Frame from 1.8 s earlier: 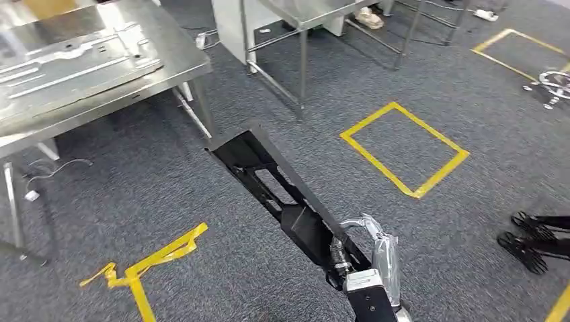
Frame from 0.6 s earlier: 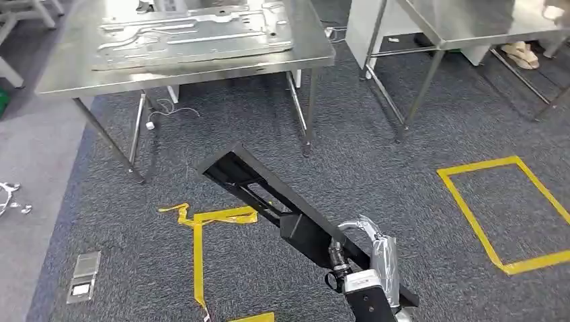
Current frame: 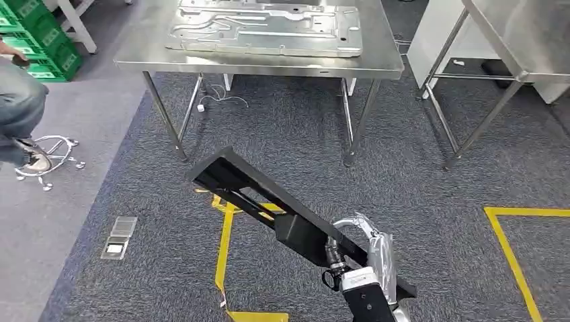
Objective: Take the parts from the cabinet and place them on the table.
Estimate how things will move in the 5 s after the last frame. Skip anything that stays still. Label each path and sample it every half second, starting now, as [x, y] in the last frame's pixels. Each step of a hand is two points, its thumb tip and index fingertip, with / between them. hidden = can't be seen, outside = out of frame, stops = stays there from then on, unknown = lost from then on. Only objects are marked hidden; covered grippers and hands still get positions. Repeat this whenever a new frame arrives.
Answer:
black plastic license plate holder: [300, 229] [300, 226] [297, 221] [294, 207] [292, 196] [289, 190] [290, 178] [299, 142] [289, 133] [287, 138] [278, 145]
right robot hand: [331, 239]/[332, 225] [326, 236]/[328, 221] [316, 227]/[316, 212] [314, 211]/[314, 196] [312, 197]/[313, 183] [315, 192]/[316, 177] [318, 181]/[320, 165] [320, 147]/[323, 131] [316, 136]/[320, 120] [313, 139]/[316, 123] [301, 143]/[303, 125]

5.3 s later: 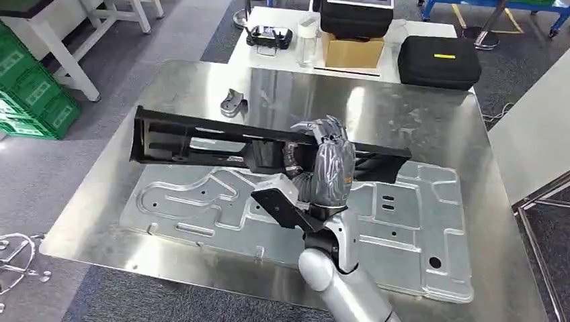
black plastic license plate holder: [269, 149] [272, 173] [274, 196] [254, 207] [236, 207] [233, 206] [232, 203] [228, 200] [232, 198] [232, 196] [227, 193]
right robot hand: [290, 145]/[292, 127] [280, 171]/[285, 152] [270, 193]/[272, 173] [250, 216]/[247, 162] [242, 228]/[242, 158] [244, 227]/[243, 167] [257, 222]/[255, 163] [267, 217]/[268, 158] [284, 209]/[291, 149] [319, 199]/[328, 136] [338, 194]/[351, 128]

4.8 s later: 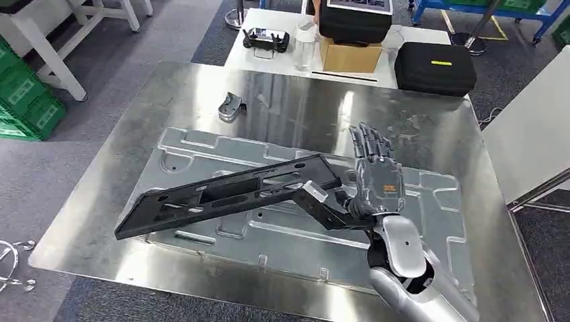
black plastic license plate holder: [232, 195] [219, 190] [235, 167] [242, 144] [244, 122] [247, 101] [252, 79] [215, 74] [158, 85] [107, 98] [49, 114]
right robot hand: [340, 193]/[351, 128] [335, 195]/[350, 128] [331, 194]/[349, 125] [329, 201]/[356, 134] [328, 210]/[364, 147] [326, 220]/[372, 160] [406, 252]/[428, 212] outside outside outside outside

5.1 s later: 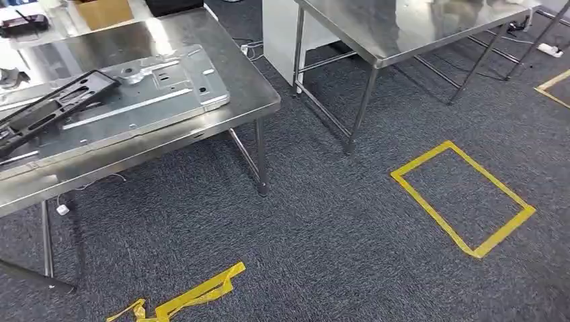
black plastic license plate holder: [37, 117] [3, 137] hidden hidden hidden hidden hidden hidden hidden hidden hidden

